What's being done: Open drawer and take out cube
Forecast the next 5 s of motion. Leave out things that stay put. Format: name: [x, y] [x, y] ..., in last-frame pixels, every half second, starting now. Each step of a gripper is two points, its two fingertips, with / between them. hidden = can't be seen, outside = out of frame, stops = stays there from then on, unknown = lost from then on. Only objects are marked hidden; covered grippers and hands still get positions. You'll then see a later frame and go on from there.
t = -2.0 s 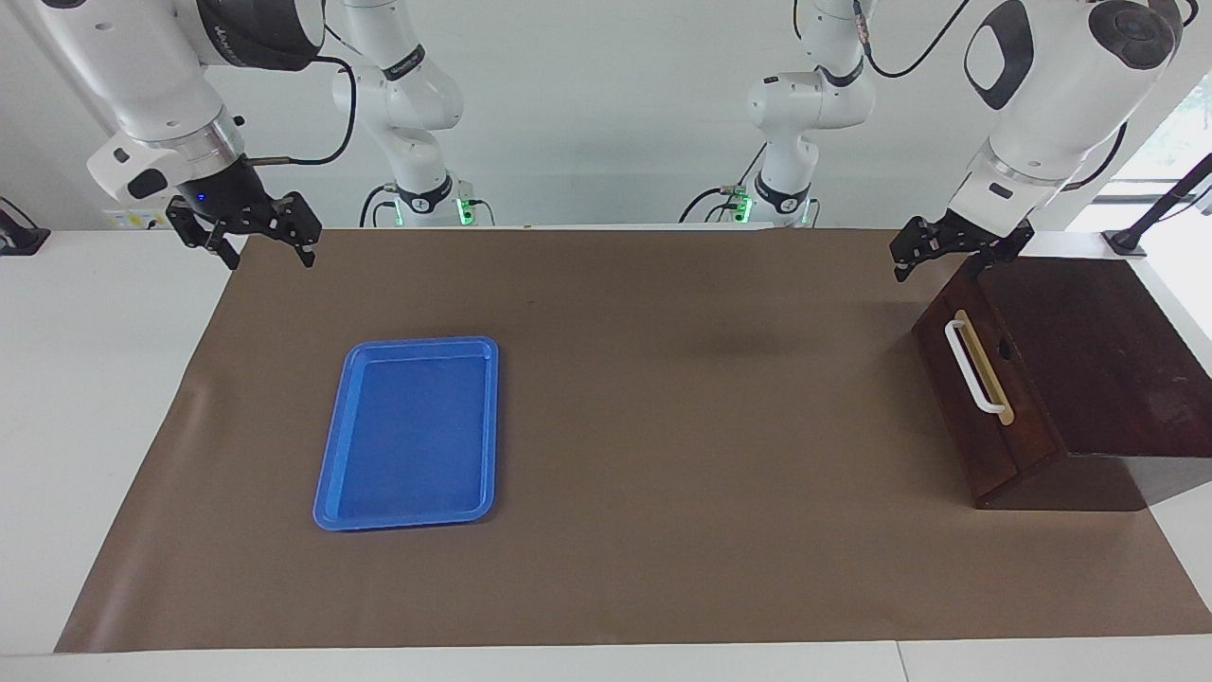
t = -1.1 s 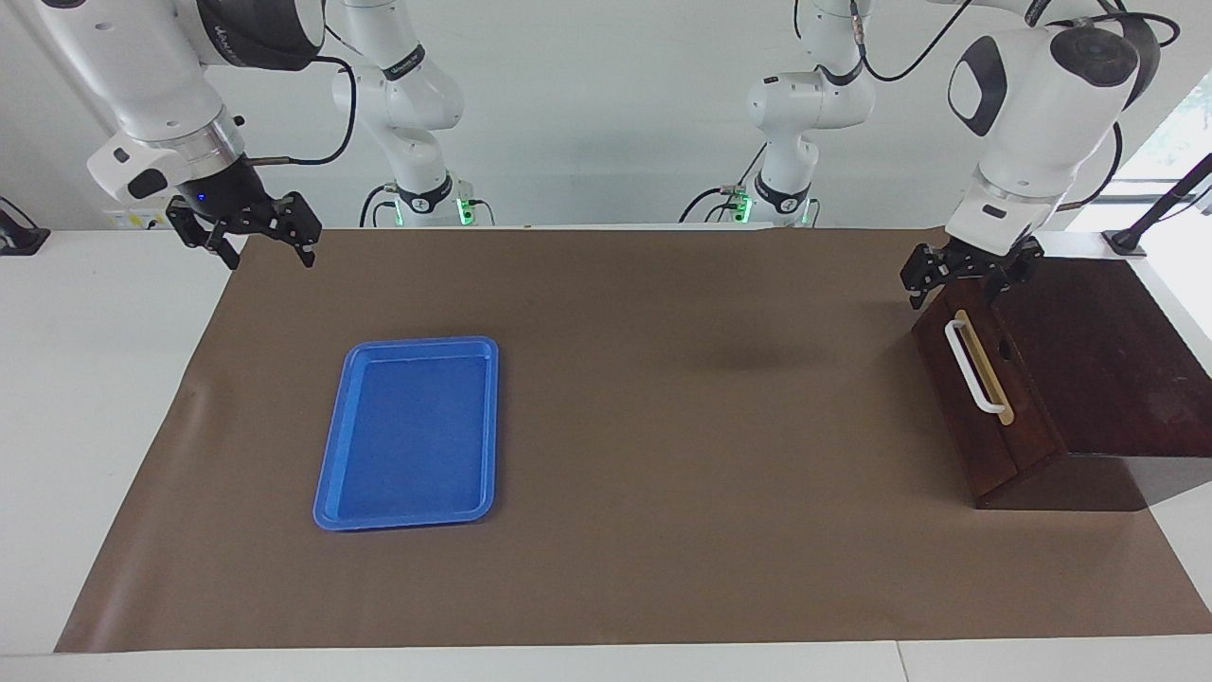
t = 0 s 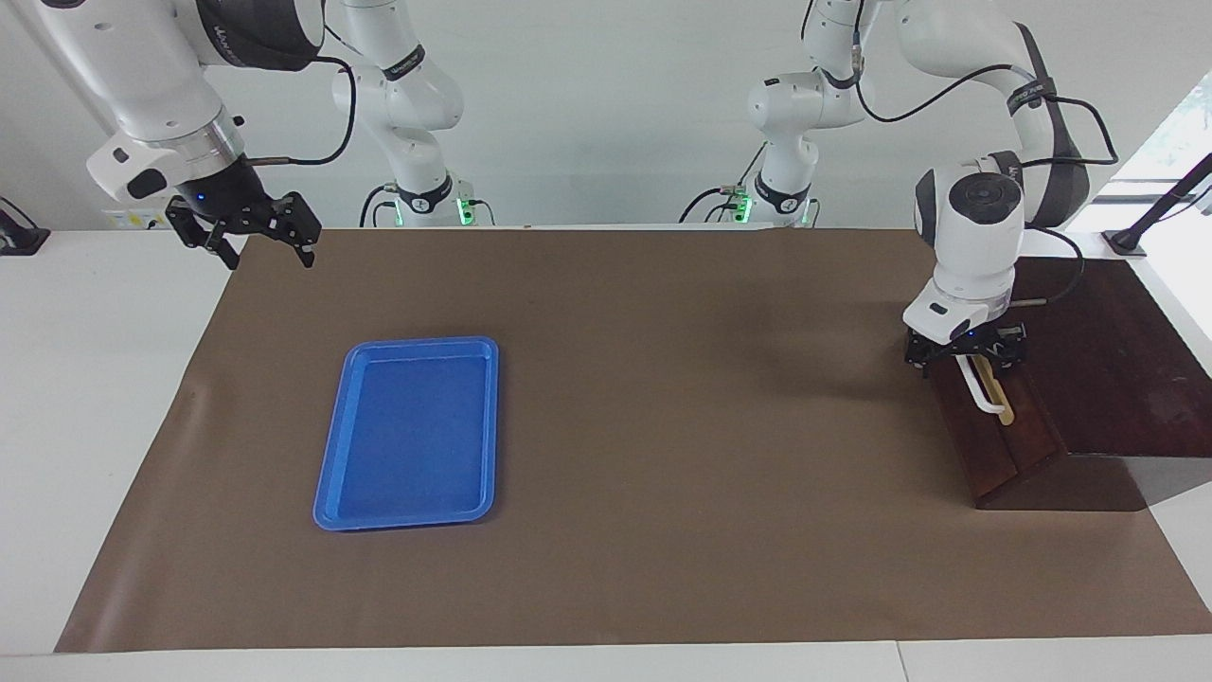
wooden drawer with white handle: [1045, 373] [1025, 373] [972, 373] stops
yellow cube: hidden [1008, 349] [953, 348] [949, 347] [949, 347] [949, 347] [949, 347] [949, 347] [968, 329] [864, 311] [750, 299]
robot's left gripper: [929, 375]/[994, 374] [893, 382]/[954, 378] [830, 383]/[889, 378] [828, 377]/[886, 371] [871, 350]/[923, 328] [989, 348]/[993, 304] [985, 362]/[960, 318] [977, 370]/[949, 329] [986, 351]/[969, 325] [896, 324]/[879, 295] [767, 315]/[751, 290]
robot's right gripper: [237, 264]/[307, 262] [231, 264]/[301, 262] [231, 264]/[301, 262] [229, 263]/[299, 262] [219, 263]/[289, 263] [229, 264]/[298, 263] [248, 261]/[313, 262] [323, 250]/[371, 267] [407, 241]/[438, 273] [526, 245]/[544, 287] [593, 243]/[612, 287]

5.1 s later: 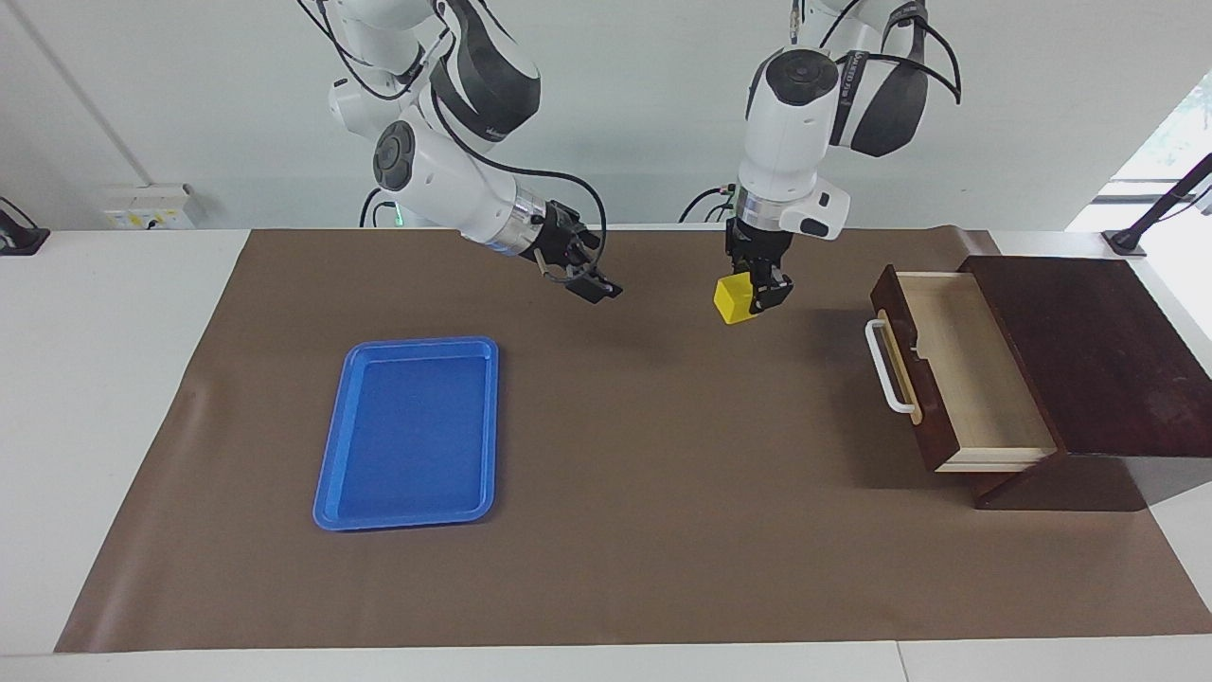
wooden drawer with white handle: [966, 373] [966, 373] [966, 373] [966, 373] [966, 373] [966, 373] [966, 373] [966, 373] [966, 373] [968, 373] [991, 373]
yellow cube: [739, 297] [687, 286] [666, 282] [655, 280] [659, 282] [662, 285] [664, 286] [665, 286] [652, 295] [584, 334] [495, 372]
robot's left gripper: [759, 313]/[743, 288] [706, 298]/[690, 276] [685, 295]/[670, 273] [674, 298]/[660, 276] [678, 300]/[663, 277] [681, 301]/[666, 279] [682, 301]/[666, 279] [682, 301]/[666, 278] [751, 328]/[723, 286] [867, 378]/[851, 332] [948, 397]/[932, 353]
robot's right gripper: [598, 246]/[616, 290] [621, 261]/[637, 309] [643, 273]/[664, 320] [649, 268]/[676, 309] [643, 275]/[672, 315] [641, 277]/[670, 316] [651, 287]/[668, 311] [651, 287]/[668, 311] [645, 291]/[661, 316] [577, 332]/[586, 361] [486, 371]/[486, 402]

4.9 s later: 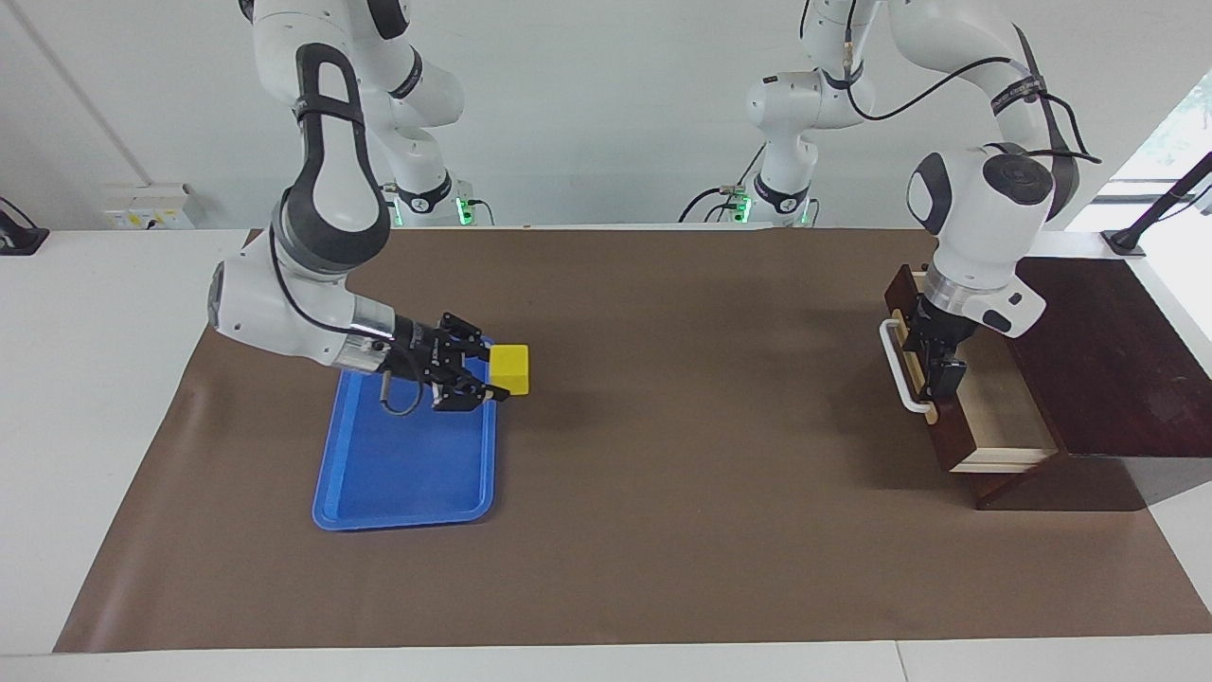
wooden drawer with white handle: [979, 373] [1045, 373] stops
yellow cube: [508, 369] [435, 385] [413, 387] [418, 396] stops
robot's left gripper: [932, 398]/[916, 353] [999, 391]/[983, 348] [959, 355]/[965, 310] [899, 279]/[943, 251] [896, 284]/[953, 272] [887, 267]/[946, 259] [881, 268]/[942, 265] [885, 266]/[947, 264] [891, 262]/[953, 259] stops
robot's right gripper: [503, 365]/[505, 396] [436, 379]/[435, 407] [413, 383]/[412, 409] [418, 394]/[416, 420] [422, 397]/[420, 423] [415, 385]/[414, 427] [409, 370]/[410, 415] [386, 321]/[391, 366] [342, 284]/[384, 308] [265, 269]/[336, 264] [245, 255]/[317, 247]

